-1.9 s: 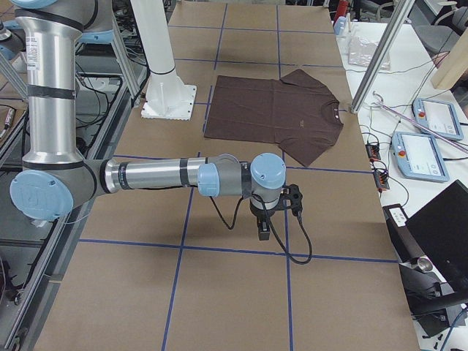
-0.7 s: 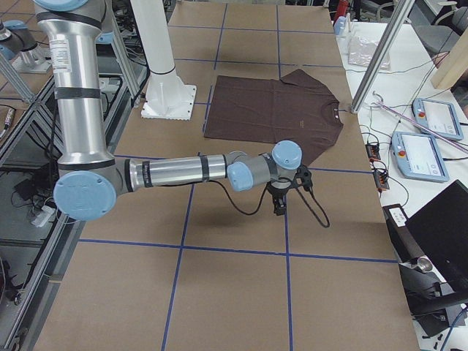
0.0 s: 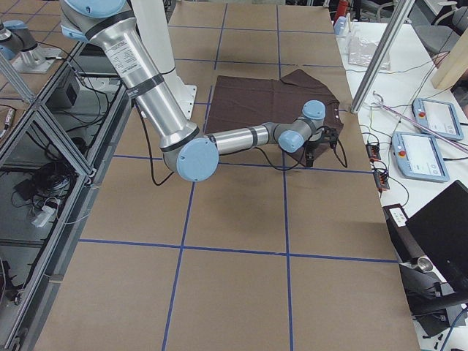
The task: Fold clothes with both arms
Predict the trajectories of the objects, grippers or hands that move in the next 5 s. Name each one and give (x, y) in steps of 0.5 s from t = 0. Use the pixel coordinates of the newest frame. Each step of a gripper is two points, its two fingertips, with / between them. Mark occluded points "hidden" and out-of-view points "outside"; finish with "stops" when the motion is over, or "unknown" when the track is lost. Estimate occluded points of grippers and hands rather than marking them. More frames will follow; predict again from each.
robot's right gripper: (308, 151)/(308, 166) (309, 154)/(309, 168) (308, 159)/(307, 168) (307, 164)/(307, 164) (307, 161)/(307, 161) (308, 158)/(307, 167) (307, 161)/(306, 169) (306, 164)/(306, 168) (309, 156)/(309, 156) (304, 130)/(304, 131) (302, 124)/(302, 124)

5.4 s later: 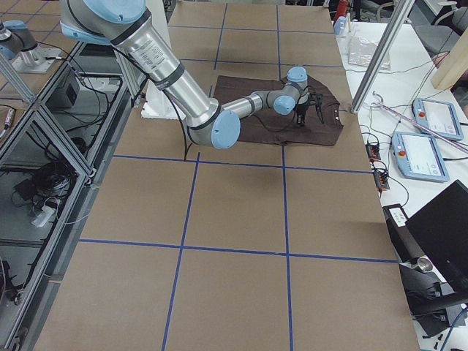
robot's left gripper: outside outside/(272, 3) (282, 30)/(282, 34) (294, 55)/(297, 60) (298, 67)/(301, 72) (300, 69)/(302, 73) (300, 72)/(300, 73) (303, 73)/(303, 73) (305, 81)/(305, 82) (305, 86)/(305, 86) (302, 88)/(303, 89)
robot's right gripper: (302, 124)/(302, 126) (299, 110)/(297, 121) (289, 111)/(287, 126) (279, 114)/(276, 130) stops

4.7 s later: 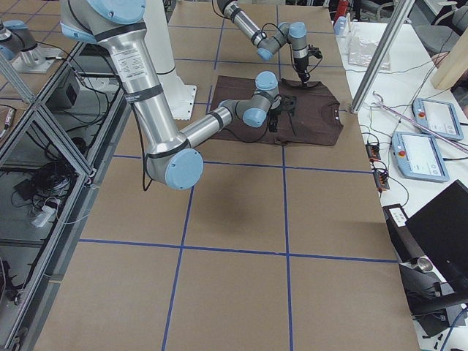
robot's left gripper: (303, 88)/(303, 88) (300, 86)/(303, 89) (284, 75)/(288, 78) (273, 67)/(277, 70) (272, 68)/(276, 70) (272, 68)/(276, 70) (272, 68)/(276, 70) (270, 67)/(274, 69) (241, 70)/(245, 72) (224, 75)/(228, 80) (219, 74)/(223, 79)
robot's right gripper: (278, 115)/(275, 131) (278, 114)/(275, 130) (260, 107)/(255, 122) (226, 116)/(217, 128) (212, 128)/(201, 137) (210, 131)/(201, 139) (208, 134)/(203, 139) (206, 135)/(206, 135) (205, 131)/(205, 131) stops

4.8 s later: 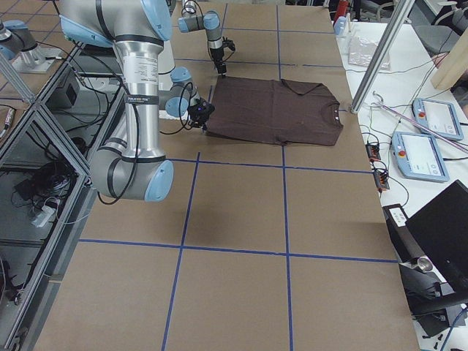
dark brown T-shirt: (273, 111) (273, 111) (267, 110) (260, 109) (260, 109) (268, 109) (275, 109) (281, 109) stops
robot's left gripper: (220, 74)/(224, 79) (218, 75)/(222, 79) (219, 77)/(219, 77) (206, 74)/(206, 75) (198, 68)/(198, 68) (231, 63)/(231, 63) (269, 61)/(269, 61) (289, 67)/(289, 67) (293, 74)/(293, 74) stops
robot's right gripper: (205, 129)/(205, 130) (205, 130)/(205, 130) (205, 129)/(205, 130) (199, 126)/(199, 126) (195, 118)/(195, 118) (226, 118)/(226, 118) (274, 124)/(273, 124) (303, 130)/(302, 131) (308, 134)/(308, 134) (311, 129)/(310, 130) (300, 123)/(296, 129)

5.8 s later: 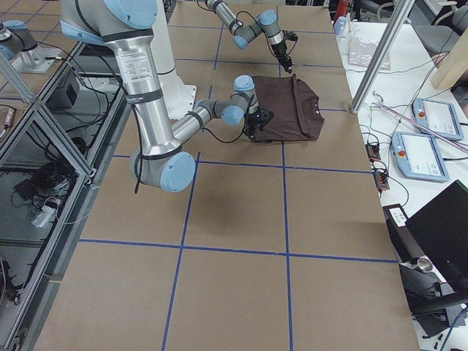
dark brown T-shirt: (284, 110) (284, 110) (284, 110) (281, 111) (275, 113) (265, 116) (251, 119) (238, 123) stops
robot's left gripper: (287, 72)/(290, 74) (287, 72)/(290, 74) (287, 72)/(290, 74) (287, 71)/(291, 73) (288, 70)/(291, 71) (285, 67)/(288, 67) (263, 66)/(266, 66) (241, 76)/(244, 77) (236, 83)/(239, 85) stops
robot's right gripper: (261, 131)/(254, 138) (258, 134)/(251, 142) (257, 138)/(251, 144) (254, 140)/(254, 140) (248, 134)/(248, 134) (206, 123)/(206, 124) (180, 115)/(177, 119) (203, 101)/(192, 113) (213, 101)/(201, 114) stops

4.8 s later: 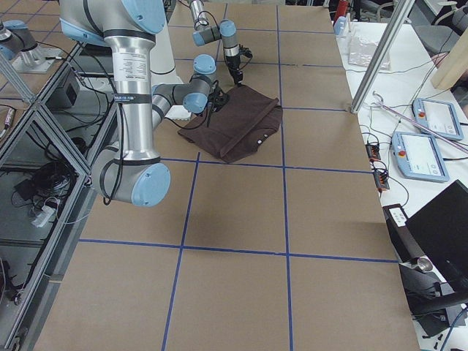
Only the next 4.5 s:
dark brown T-shirt: (235, 124) (236, 123) (238, 121) (256, 110) (271, 99) stops
robot's left gripper: (236, 85)/(239, 87) (238, 85)/(238, 85) (246, 79)/(246, 79) (272, 69)/(272, 69) (306, 71)/(306, 71) (306, 70)/(308, 71) (288, 57)/(290, 58) stops
robot's right gripper: (213, 103)/(201, 116) (213, 102)/(201, 115) (214, 101)/(201, 113) (217, 100)/(204, 113) (226, 98)/(214, 111) (245, 91)/(233, 104) (251, 92)/(245, 106) (243, 95)/(242, 107) (234, 101)/(235, 112) (229, 110)/(230, 121)

